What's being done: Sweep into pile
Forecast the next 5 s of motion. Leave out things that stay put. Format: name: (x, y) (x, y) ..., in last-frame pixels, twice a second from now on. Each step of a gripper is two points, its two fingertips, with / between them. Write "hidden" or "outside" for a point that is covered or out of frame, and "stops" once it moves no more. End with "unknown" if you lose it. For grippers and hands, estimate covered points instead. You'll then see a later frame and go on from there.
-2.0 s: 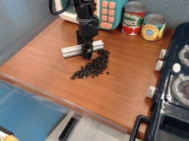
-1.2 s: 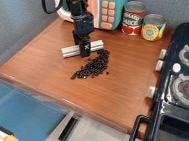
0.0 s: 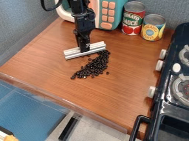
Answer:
silver aluminum bar: (85, 51) (81, 36) (71, 27) (67, 54) (57, 70) (48, 76) (56, 78) (59, 78) (62, 82) (64, 81) (67, 78)
black robot gripper: (85, 52)/(83, 47) (82, 36)/(78, 31) (73, 27)/(66, 23) (73, 53)/(63, 51) (63, 69)/(52, 70) (54, 74)/(42, 78) (62, 75)/(51, 80) (64, 76)/(54, 81) (67, 80)/(56, 84) (69, 79)/(59, 83) (72, 76)/(63, 80)

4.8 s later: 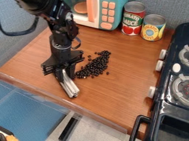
silver aluminum bar: (65, 80) (69, 75) (72, 71) (76, 69) (83, 63) (92, 59) (99, 58) (105, 61) (103, 66) (102, 67) (110, 64)
pile of black beans: (95, 66) (95, 65) (96, 65) (97, 64) (100, 62) (105, 60) (108, 58) stops
black robot gripper: (71, 78)/(61, 82) (74, 72)/(65, 77) (77, 68)/(69, 73) (80, 66)/(72, 70) (87, 61)/(80, 65) (97, 57)/(90, 62) (104, 57)/(97, 61) (110, 60)/(102, 64) (109, 63)/(99, 68) (108, 64)/(96, 68) (115, 63)/(106, 65)

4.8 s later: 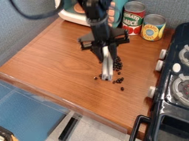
silver aluminum bar: (107, 61) (115, 69) (122, 77) (129, 85) (128, 88) (124, 85) (116, 78) (107, 70) (106, 62) (104, 58) (108, 57)
pile of black beans: (108, 58) (108, 58) (108, 58) (108, 58) (108, 58) (108, 58) (107, 57) (105, 55) (101, 52) (98, 52) (98, 52)
black robot gripper: (114, 60)/(102, 62) (117, 67)/(112, 70) (121, 75)/(122, 79) (124, 82)/(131, 88) (122, 84)/(131, 90) (119, 82)/(127, 88) (111, 76)/(119, 81) (103, 68)/(110, 72) (101, 59)/(108, 64) (99, 56)/(106, 61) (104, 55)/(110, 60)

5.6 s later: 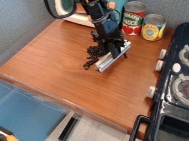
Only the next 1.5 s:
silver aluminum bar: (113, 56) (118, 60) (116, 64) (116, 64)
black robot gripper: (108, 53)/(116, 58) (113, 57)/(121, 63) (110, 60)/(125, 69) (108, 56)/(125, 65)

